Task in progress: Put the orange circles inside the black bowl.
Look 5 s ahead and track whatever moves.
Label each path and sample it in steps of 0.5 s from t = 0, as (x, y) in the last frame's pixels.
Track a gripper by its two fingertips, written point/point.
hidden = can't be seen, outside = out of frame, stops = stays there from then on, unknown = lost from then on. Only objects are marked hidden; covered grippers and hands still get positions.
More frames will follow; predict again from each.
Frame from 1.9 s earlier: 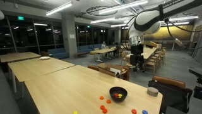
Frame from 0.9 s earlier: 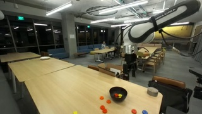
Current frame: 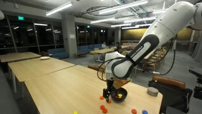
orange ring: (102, 107) (102, 107) (102, 107) (102, 107) (102, 107) (102, 107) (102, 107) (102, 102) (108, 91) (115, 91) (116, 97)
gripper: (116, 96)/(108, 101) (112, 101)/(104, 105) (109, 104)/(101, 108) (107, 106)/(98, 110) (106, 105)/(97, 108) (106, 105)/(97, 108) (104, 106)/(100, 108) (104, 101)/(100, 103) (109, 90)/(105, 91) (117, 90)/(113, 91) (119, 92)/(111, 94)

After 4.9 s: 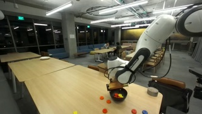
orange ring: (105, 111) (105, 111) (105, 111) (105, 111) (105, 111) (105, 111) (105, 111) (105, 111) (105, 111) (106, 107) (109, 98)
gripper: (119, 92)/(111, 93) (114, 97)/(105, 101) (112, 103)/(104, 109) (112, 104)/(105, 109) (109, 105)/(102, 111) (108, 108)/(100, 113) (108, 108)/(99, 113) (109, 108)/(100, 113) (109, 110)/outside (108, 110)/(104, 112) (109, 98)/(105, 100)

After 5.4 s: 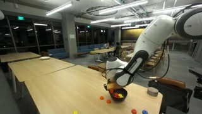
orange ring: (111, 91) hidden hidden hidden hidden hidden hidden hidden hidden hidden (116, 95)
gripper: (114, 92)/(110, 92) (120, 93)/(114, 94) (117, 96)/(108, 100) (111, 105)/(102, 112) outside outside outside outside outside outside (104, 98)/(100, 100)

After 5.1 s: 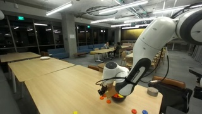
orange ring: (104, 95) (111, 90) (116, 94) (118, 96) stops
gripper: (106, 94)/(102, 96) (113, 89)/(110, 90) (118, 90)/(114, 91) (120, 89)/(111, 91) (114, 93)/(106, 97) (114, 97)/(108, 104) (114, 85)/(110, 91) (109, 84)/(105, 89) (105, 87)/(101, 92) (104, 89)/(99, 93) (101, 93)/(95, 98)

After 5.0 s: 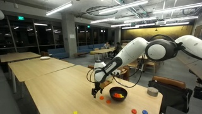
gripper: (101, 93)/(95, 98) (102, 95)/(95, 99) (104, 95)/(97, 99) (104, 97)/(96, 101) (106, 96)/(98, 98) (107, 96)/(99, 99) (106, 96)/(99, 100) (106, 95)/(98, 99) (105, 95)/(98, 99) (105, 96)/(97, 99) (103, 97)/(99, 99)

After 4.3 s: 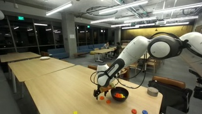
orange ring: (102, 98) (101, 98) (101, 98) (101, 95) (105, 91) (113, 92) (117, 95) stops
gripper: (105, 96)/(97, 99) (104, 97)/(98, 99) (103, 97)/(99, 99) (102, 94)/(99, 96) (106, 91)/(103, 92) (116, 90)/(112, 92) (124, 91)/(118, 94) (127, 90)/(119, 95) (133, 88)/(127, 94) (145, 83)/(141, 89) (152, 79)/(148, 85)

